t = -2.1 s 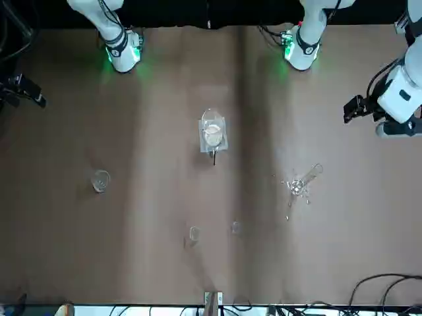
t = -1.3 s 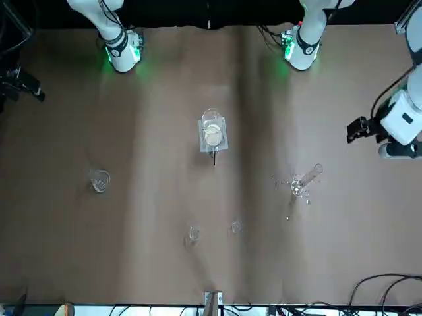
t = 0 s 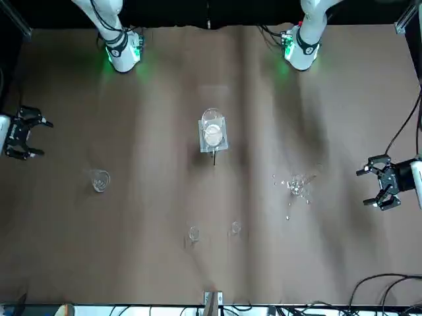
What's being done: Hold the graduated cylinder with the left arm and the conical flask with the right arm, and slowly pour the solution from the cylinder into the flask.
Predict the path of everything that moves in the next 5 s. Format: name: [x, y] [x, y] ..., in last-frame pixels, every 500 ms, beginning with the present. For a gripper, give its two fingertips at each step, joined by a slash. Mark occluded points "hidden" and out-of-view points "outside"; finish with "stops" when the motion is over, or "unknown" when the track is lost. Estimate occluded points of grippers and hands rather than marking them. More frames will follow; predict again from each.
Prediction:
left gripper: [53, 125]/[44, 153] [65, 135]/[61, 164] [75, 146]/[73, 174] [84, 153]/[80, 177] [89, 157]/[86, 178] [92, 160]/[89, 179] stops
right gripper: [357, 173]/[363, 203] [340, 166]/[343, 195] [327, 163]/[327, 191] [318, 162]/[317, 190] [314, 161]/[312, 188] [310, 161]/[308, 187] [308, 162]/[306, 185] [307, 165]/[305, 182] [305, 168]/[304, 180] stops

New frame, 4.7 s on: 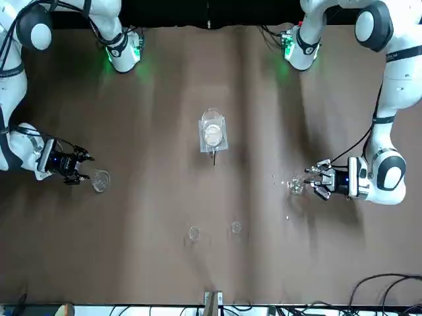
glass graduated cylinder: [306, 177] [303, 178] [289, 171] [274, 164] [258, 156] [252, 153] [248, 149] [246, 145] [245, 142] stops
glass conical flask: [98, 179] [98, 179] [98, 179] [98, 179] [98, 179] [98, 179] [98, 180] [94, 182] [85, 181] [71, 173] [71, 162]
left gripper: [95, 159]/[90, 178] [95, 160]/[90, 178] [96, 161]/[92, 178] [96, 162]/[93, 178] [97, 164]/[94, 178] [96, 166]/[93, 178] [95, 167]/[92, 178] [93, 169]/[89, 180] [86, 169]/[83, 181] [75, 161]/[73, 175] [76, 149]/[75, 164]
right gripper: [305, 171]/[303, 182] [303, 171]/[301, 182] [286, 165]/[283, 176] [269, 158]/[265, 169] [253, 151]/[248, 162] [248, 146]/[244, 157] [245, 141]/[241, 153] [243, 137]/[239, 149] [241, 133]/[236, 146] [239, 131]/[235, 144] [239, 129]/[235, 143]

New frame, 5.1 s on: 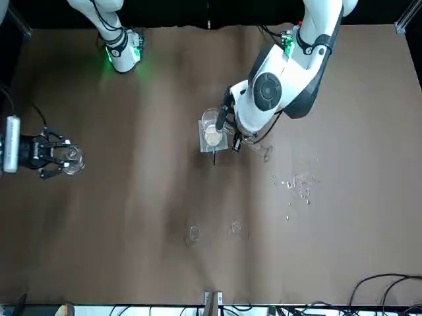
glass conical flask: [71, 159] [91, 149] [109, 138] [127, 123] [140, 115] [149, 103] [159, 99] [166, 96] [167, 96] [165, 99] [163, 102]
left gripper: [77, 145]/[76, 161] [100, 137]/[100, 153] [121, 127]/[121, 144] [139, 114]/[139, 131] [151, 107]/[150, 124] [161, 96]/[159, 112] [172, 92]/[168, 108] [179, 89]/[174, 104] [179, 89]/[174, 104] [177, 93]/[172, 107] [175, 96]/[169, 111]
right gripper: [239, 129]/[235, 142] [236, 128]/[232, 141] [234, 127]/[229, 140] [235, 128]/[230, 141] [233, 127]/[229, 140] [233, 126]/[229, 139] [232, 125]/[227, 138] [232, 124]/[226, 137] [232, 123]/[227, 136] stops

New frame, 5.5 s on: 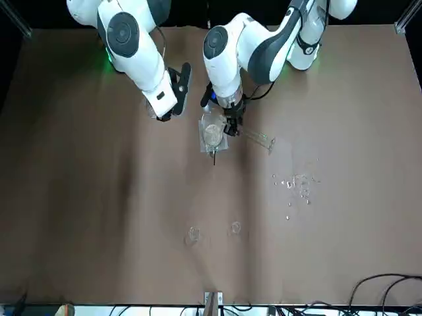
glass graduated cylinder: [247, 132] [247, 131] [246, 129] [251, 133] [267, 137] [288, 153] [302, 164] [309, 171] [311, 174] stops
glass conical flask: [160, 105] [160, 109] [160, 112] [163, 111] [170, 118] [177, 118] [182, 116] [185, 116] [186, 118] stops
left gripper: [173, 101]/[166, 115] [173, 103]/[167, 118] [175, 105]/[169, 121] [180, 105]/[174, 119] [190, 109]/[186, 124] [197, 108]/[195, 122] [201, 107]/[199, 120] [202, 108]/[200, 120] [201, 110]/[201, 122] stops
right gripper: [232, 119]/[227, 132] [232, 118]/[226, 132] [234, 118]/[230, 132] [245, 123]/[240, 136] [260, 129]/[255, 141] [285, 144]/[281, 156] [300, 156]/[298, 169] [307, 163]/[305, 174] [311, 165]/[309, 176] [312, 166]/[311, 177] [313, 165]/[313, 179]

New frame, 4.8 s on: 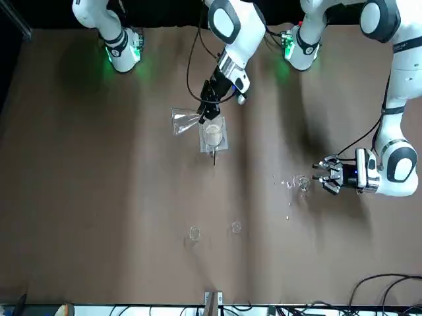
glass conical flask: [188, 120] [188, 120] [187, 121] [186, 122] [186, 122] [186, 122] [185, 122] [184, 121] [176, 123] [140, 149] [93, 176]
left gripper: [200, 112]/[202, 123] [200, 113]/[202, 124] [200, 113]/[201, 124] [199, 114]/[200, 125] [199, 114]/[200, 126] [199, 114]/[200, 126] [198, 114]/[200, 126] [199, 113]/[199, 125] [195, 115]/[193, 128] [152, 146]/[146, 161] [106, 165]/[104, 182]
right gripper: [313, 166]/[312, 178] [315, 162]/[315, 183] [334, 159]/[336, 185] [358, 139]/[360, 170] [343, 136]/[347, 170] [337, 132]/[338, 156] [332, 128]/[330, 140] [330, 120]/[330, 133] [331, 116]/[331, 128] [331, 115]/[332, 127] [333, 119]/[334, 131]

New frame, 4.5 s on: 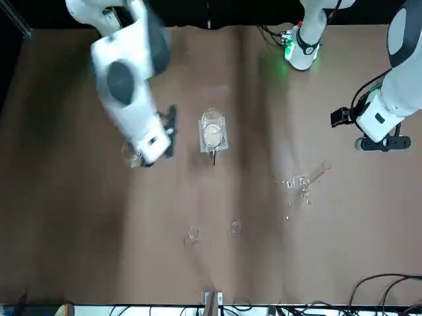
glass conical flask: [137, 151] [90, 177] [90, 177] [92, 175] stops
left gripper: [149, 148]/[142, 164] [103, 167]/[101, 183] [94, 168]/[92, 183] [88, 168]/[86, 181] [86, 166]/[85, 178] [86, 164]/[86, 176] [80, 164]/[79, 180] [70, 164]/[68, 187] [59, 164]/[57, 193] [64, 164]/[58, 195] [74, 161]/[61, 189]
right gripper: [331, 115]/[332, 127] [333, 119]/[334, 131] [334, 123]/[335, 135] [334, 126]/[336, 139] [335, 128]/[336, 140] [335, 128]/[336, 141] stops

